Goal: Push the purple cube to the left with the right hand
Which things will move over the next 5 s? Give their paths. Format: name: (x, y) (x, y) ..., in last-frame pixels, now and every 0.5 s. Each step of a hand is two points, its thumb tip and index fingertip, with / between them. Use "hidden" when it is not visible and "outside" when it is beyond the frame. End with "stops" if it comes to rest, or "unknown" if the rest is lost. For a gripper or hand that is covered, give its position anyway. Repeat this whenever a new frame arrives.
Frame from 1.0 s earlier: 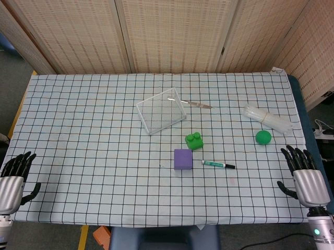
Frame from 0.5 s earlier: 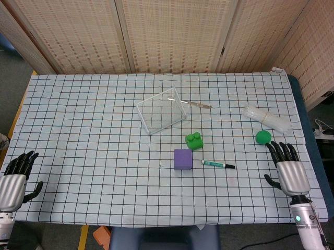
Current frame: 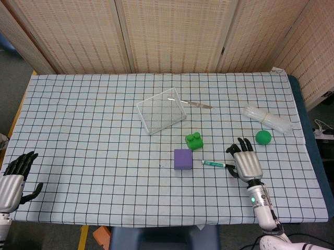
purple cube: (183, 159) (183, 159) (183, 159) (183, 159) (183, 159) (183, 159) (183, 159) (183, 159) (177, 159) (164, 160) (149, 161)
green marker with black cap: (219, 165) (219, 165) (219, 165) (219, 166) (218, 167) (218, 167) (220, 165) (215, 162) (203, 161) (190, 160) (174, 159)
left robot hand: (42, 183)/(38, 154) (39, 183)/(35, 154) (36, 183)/(31, 153) (34, 183)/(29, 153) (33, 183)/(27, 153) (31, 182)/(25, 152) (30, 182)/(23, 152) (30, 182)/(23, 151) (29, 181)/(21, 151) (28, 181)/(20, 151) (27, 182)/(18, 152)
right robot hand: (229, 167)/(226, 152) (219, 166)/(217, 154) (213, 167)/(212, 157) (212, 168)/(211, 159) (211, 169)/(210, 161) (211, 169)/(210, 162) (213, 166)/(212, 159) (208, 163)/(208, 156) (196, 163)/(195, 156) (183, 162)/(181, 155) (168, 162)/(165, 154)

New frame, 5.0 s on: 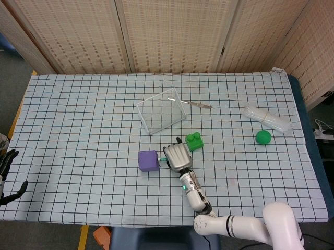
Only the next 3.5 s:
purple cube: (149, 161) (137, 164) (126, 166) (114, 168) (109, 169) stops
green marker with black cap: (174, 159) (162, 161) (152, 162) (140, 165) (136, 163) (151, 158) (211, 165) (216, 168)
left robot hand: (27, 182)/(18, 152) (26, 182)/(18, 152) (27, 182)/(19, 152) (26, 182)/(18, 152) (26, 182)/(18, 152) (28, 183)/(20, 153) (31, 182)/(25, 153) (37, 183)/(32, 154)
right robot hand: (168, 162)/(165, 154) (156, 165)/(153, 157) (146, 167)/(142, 158) (135, 169)/(131, 160) (131, 167)/(127, 159) (146, 161)/(142, 153) (205, 166)/(204, 159) (214, 173)/(206, 153)

